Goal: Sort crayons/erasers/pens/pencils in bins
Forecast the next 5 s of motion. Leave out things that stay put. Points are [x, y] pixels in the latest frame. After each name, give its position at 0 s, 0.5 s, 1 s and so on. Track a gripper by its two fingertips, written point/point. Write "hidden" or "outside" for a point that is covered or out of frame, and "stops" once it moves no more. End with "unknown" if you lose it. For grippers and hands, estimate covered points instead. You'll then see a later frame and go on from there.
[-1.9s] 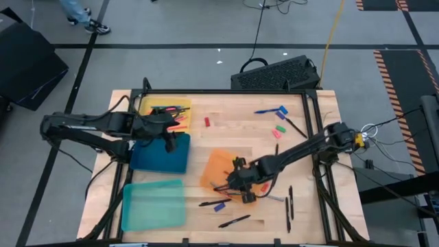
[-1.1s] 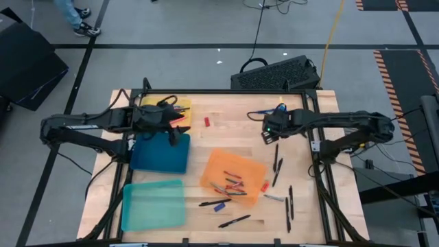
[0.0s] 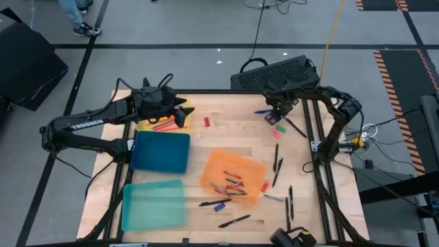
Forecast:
robot's left gripper: [187, 100]/[194, 108] [184, 97]/[192, 104] [181, 109]/[187, 119] [186, 135]/[186, 148] [183, 139]/[184, 151] [182, 138]/[184, 150] [182, 137]/[184, 149] [182, 136]/[184, 147] [198, 144]/[203, 149] [213, 142]/[219, 145] [215, 140]/[216, 140]
robot's right gripper: [276, 119]/[282, 115] [277, 117]/[277, 117] [255, 130]/[255, 130] [231, 180]/[231, 179] [232, 183]/[232, 180] [232, 187]/[231, 181] [236, 184]/[235, 181] [234, 180]/[233, 177] [220, 152]/[220, 148] [215, 146]/[216, 143] [213, 145]/[214, 141]

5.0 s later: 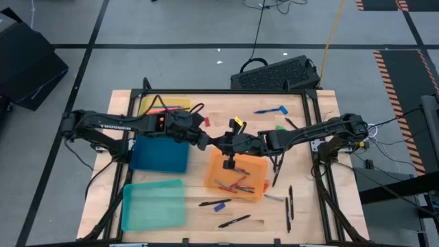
red eraser: [207, 121] [207, 121] hidden hidden hidden hidden hidden [203, 129] [203, 130] hidden hidden
robot's left gripper: [215, 140]/[216, 140] [164, 142]/[164, 143] [163, 156]/[164, 157] [153, 150]/[161, 158] [154, 143]/[160, 151] [165, 139]/[171, 145] [190, 130]/[195, 131] [205, 131]/[206, 130] [205, 129]/[205, 129] [179, 138]/[179, 138] [168, 151]/[168, 151]
robot's right gripper: [213, 145]/[214, 141] [225, 145]/[228, 136] [202, 128]/[206, 121] [203, 122]/[209, 119] [212, 125]/[216, 123] [210, 125]/[211, 124] [204, 130]/[205, 128] [205, 130]/[206, 129] [206, 129]/[206, 127] [232, 119]/[235, 112] [269, 132]/[276, 126]

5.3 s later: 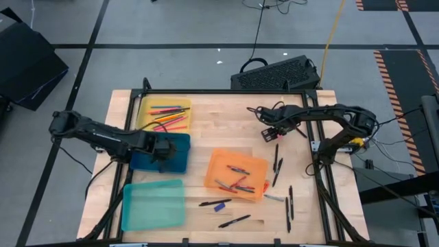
pink eraser: [276, 134] [276, 134] hidden hidden hidden [229, 132] [228, 131] hidden [200, 136] hidden hidden
robot's left gripper: [166, 155]/[166, 155] [164, 152]/[166, 158] [176, 143]/[180, 151] [196, 138]/[199, 142] [206, 134]/[210, 133] [229, 132]/[233, 131] [230, 133]/[231, 132] [228, 131]/[228, 131] [180, 143]/[180, 143] [172, 152]/[174, 153] [166, 154]/[173, 156]
robot's right gripper: [275, 134]/[282, 130] [271, 137]/[279, 134] [267, 135]/[274, 134] [269, 135]/[272, 135] [241, 133]/[242, 131] [227, 134]/[228, 131] [227, 133]/[228, 130] [227, 133]/[229, 128] [251, 130]/[256, 121] [264, 129]/[270, 122] [276, 131]/[284, 127]

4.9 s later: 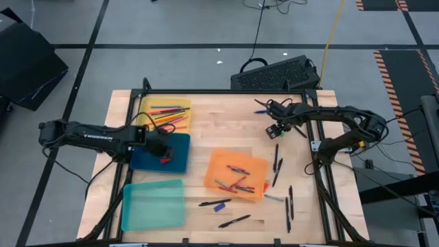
green eraser: [282, 132] hidden hidden hidden [223, 121] [218, 117] [216, 114] hidden hidden hidden hidden
robot's left gripper: [167, 155]/[173, 156] [160, 133]/[168, 135] [165, 133]/[172, 135] [195, 127]/[198, 132] [212, 113]/[211, 120] [220, 112]/[218, 118] [220, 114]/[219, 117] [215, 117]/[215, 117] [165, 144]/[166, 145] [166, 149]/[166, 151] [170, 143]/[171, 148]
robot's right gripper: [275, 131]/[283, 126] [277, 135]/[283, 132] [277, 136]/[278, 135] [240, 131]/[240, 131] [221, 123]/[221, 123] [215, 122]/[215, 121] [215, 118]/[215, 117] [216, 124]/[217, 119] [236, 136]/[239, 128] [244, 146]/[245, 136] [267, 178]/[266, 168]

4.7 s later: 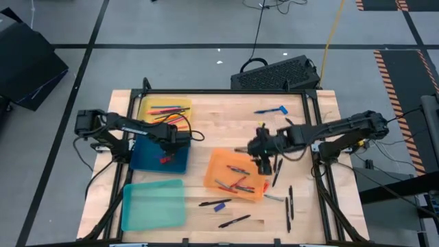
orange-red eraser: [265, 187] [265, 187] [265, 187] [265, 188] hidden hidden [263, 189] [257, 174] [241, 141] [239, 127] [239, 124]
orange tray: [236, 175] [236, 175] [230, 170] [225, 166] stops
robot's left gripper: [170, 147]/[170, 147] [166, 141]/[169, 149] [167, 137]/[172, 145] [167, 139]/[171, 147] [167, 142]/[171, 150] [170, 143]/[174, 150] [183, 137]/[187, 144] [194, 131]/[198, 135] [219, 125]/[220, 128] [234, 124]/[236, 126] [239, 123]/[240, 124]
robot's right gripper: [250, 160]/[250, 150] [274, 188]/[273, 178] [263, 191]/[264, 182] [261, 183]/[260, 174] [268, 190]/[263, 182] [269, 192]/[265, 188] [266, 191]/[264, 188] [254, 174]/[252, 170] [238, 139]/[238, 134] [238, 128]/[238, 123] [238, 127]/[239, 123]

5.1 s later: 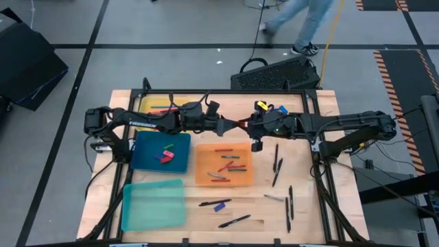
orange-red eraser: [239, 124] [232, 119] hidden hidden hidden [171, 156] stops
robot's left gripper: [239, 123]/[239, 123] [210, 121]/[210, 121] [173, 140]/[174, 141] [170, 154]/[172, 155] [168, 154]/[175, 156] [168, 137]/[175, 139] [173, 111]/[176, 111] [195, 114]/[199, 113] [225, 115]/[228, 112] [237, 116]/[241, 114] [237, 114]/[238, 114]
robot's right gripper: [238, 127]/[239, 123] [242, 126]/[244, 116] [245, 118]/[249, 108] [258, 111]/[265, 104] [277, 111]/[285, 106] [279, 113]/[285, 110] [282, 117]/[284, 116] [272, 111]/[274, 109] [249, 120]/[250, 117] [238, 118]/[239, 115] [236, 117]/[237, 113]

